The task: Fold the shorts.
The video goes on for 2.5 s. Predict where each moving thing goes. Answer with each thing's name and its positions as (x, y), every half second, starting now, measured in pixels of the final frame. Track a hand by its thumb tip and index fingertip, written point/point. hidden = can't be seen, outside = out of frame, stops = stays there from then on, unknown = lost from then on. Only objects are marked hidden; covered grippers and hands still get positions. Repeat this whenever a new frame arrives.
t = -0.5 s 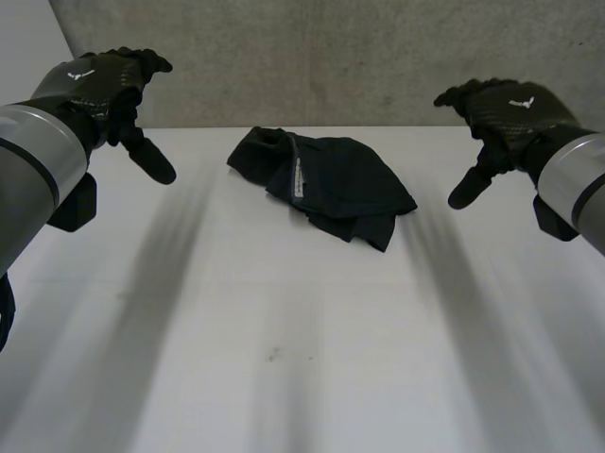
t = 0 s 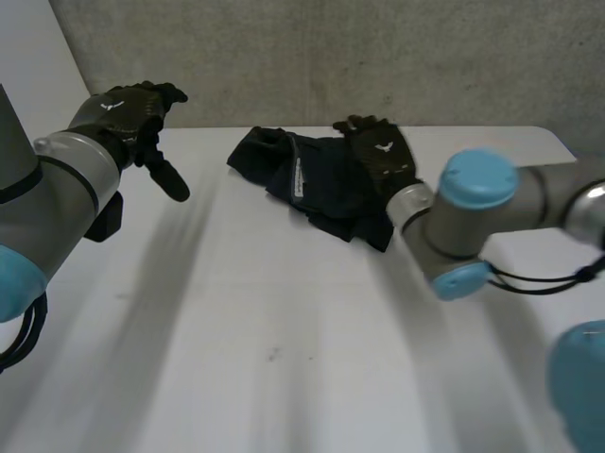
dark navy shorts: (325, 181) (322, 182) (348, 162) (389, 170) (411, 292) (420, 289)
left black-gloved robot hand: (183, 196)/(185, 98) (185, 201)/(186, 106) (193, 207)/(196, 110) (229, 237)/(233, 138) (216, 245)/(219, 148) (213, 246)/(216, 150)
right black-gloved robot hand: (341, 195)/(335, 126) (311, 193)/(308, 168) (340, 76)/(335, 45) (390, 33)/(383, 5) (482, 257)/(462, 167) (356, 382)/(308, 298)

